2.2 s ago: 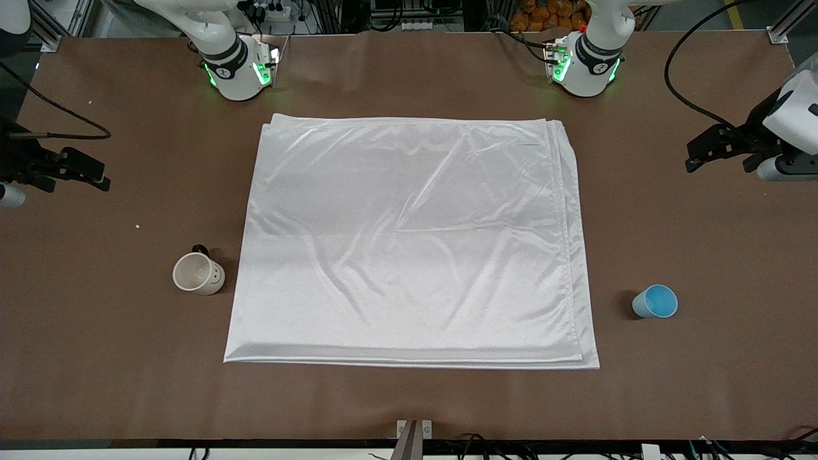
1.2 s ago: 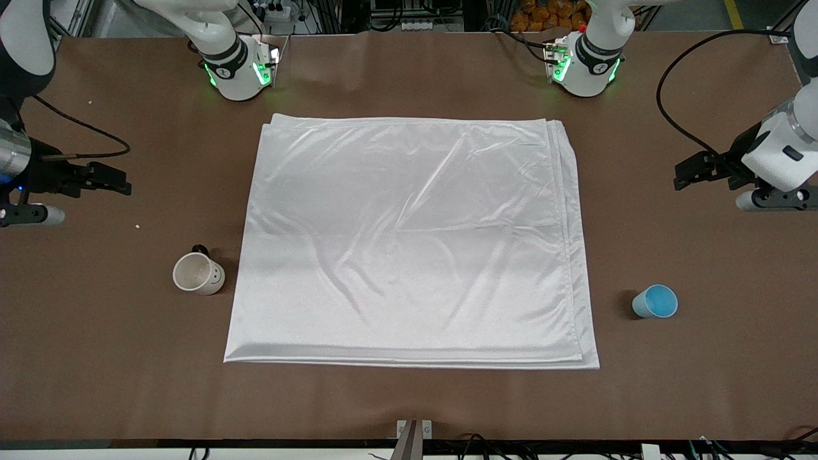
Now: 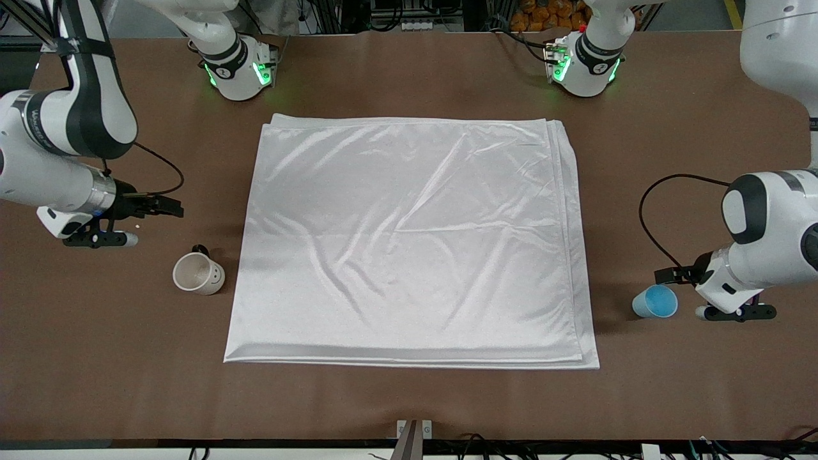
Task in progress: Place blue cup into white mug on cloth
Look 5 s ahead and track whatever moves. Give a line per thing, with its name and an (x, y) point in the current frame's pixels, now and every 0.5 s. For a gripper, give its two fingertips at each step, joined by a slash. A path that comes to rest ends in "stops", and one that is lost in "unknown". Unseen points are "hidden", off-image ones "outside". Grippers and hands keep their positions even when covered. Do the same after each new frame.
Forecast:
white mug: (198, 272) (198, 272) (198, 272) (198, 272) (199, 272) (206, 277) (247, 279) (328, 269) (389, 257) (425, 249) (432, 248)
blue cup: (654, 302) (654, 302) (654, 302) (655, 302) (660, 307) (667, 313) (663, 311) (619, 309) (573, 295) (540, 283) (518, 276)
robot's left gripper: (659, 281)/(698, 279) (656, 297)/(694, 295) (650, 307)/(686, 304) (656, 308)/(673, 307) (670, 308)/(672, 308) (679, 315)/(680, 315) (675, 312)/(677, 311) (628, 307)/(629, 306) (579, 289)/(581, 288) (550, 280)/(551, 279) (530, 273)/(532, 272)
robot's right gripper: (144, 213)/(180, 213) (159, 228)/(193, 227) (174, 239)/(207, 238) (181, 247)/(212, 246) (195, 251)/(206, 251) (201, 255)/(208, 255) (242, 254)/(249, 253) (327, 245)/(335, 245) (395, 229)/(402, 230) (424, 222)/(430, 222) (420, 223)/(439, 223)

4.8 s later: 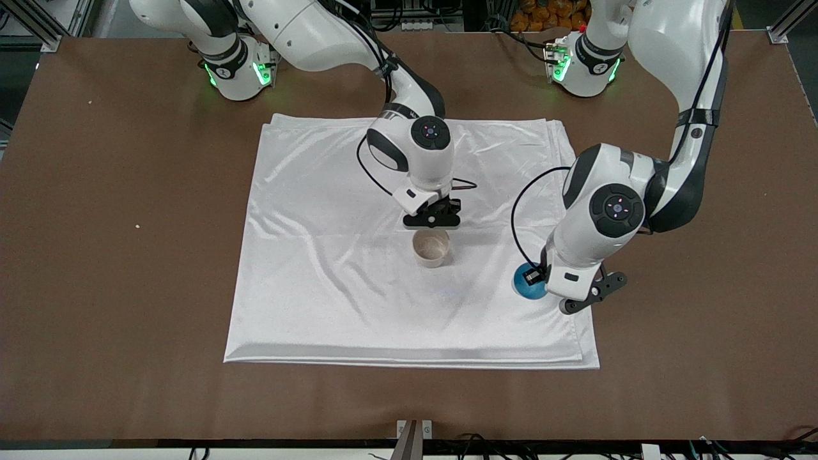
blue cup: (532, 281) (496, 267) (454, 249) (435, 246) stops
robot's left gripper: (540, 276)/(541, 276) (506, 262)/(507, 262) (462, 241)/(464, 240) (446, 242)/(447, 242) (438, 242)/(440, 241) (438, 243)/(440, 243) (430, 248)/(448, 240) (440, 266)/(474, 251) (542, 291)/(579, 277) (615, 298)/(655, 289) (652, 285)/(694, 277)
robot's right gripper: (426, 223)/(437, 223) (405, 214)/(441, 217) (357, 191)/(401, 196) (251, 162)/(302, 169) (125, 169)/(179, 173) (124, 192)/(172, 196) (106, 193)/(155, 195) (85, 204)/(135, 205) (58, 204)/(110, 206) (60, 204)/(112, 206) (66, 206)/(117, 206)

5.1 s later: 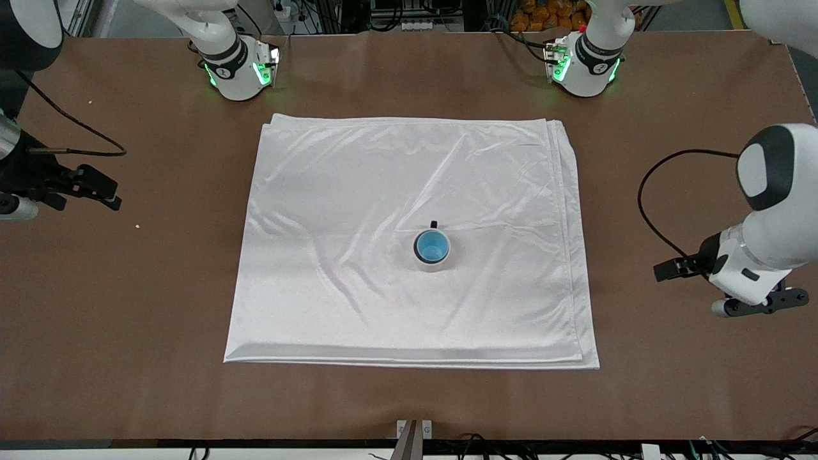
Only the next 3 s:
robot's left gripper: (659, 277)/(702, 269) (691, 222)/(741, 218) (708, 170)/(762, 169) (713, 149)/(767, 150) stops

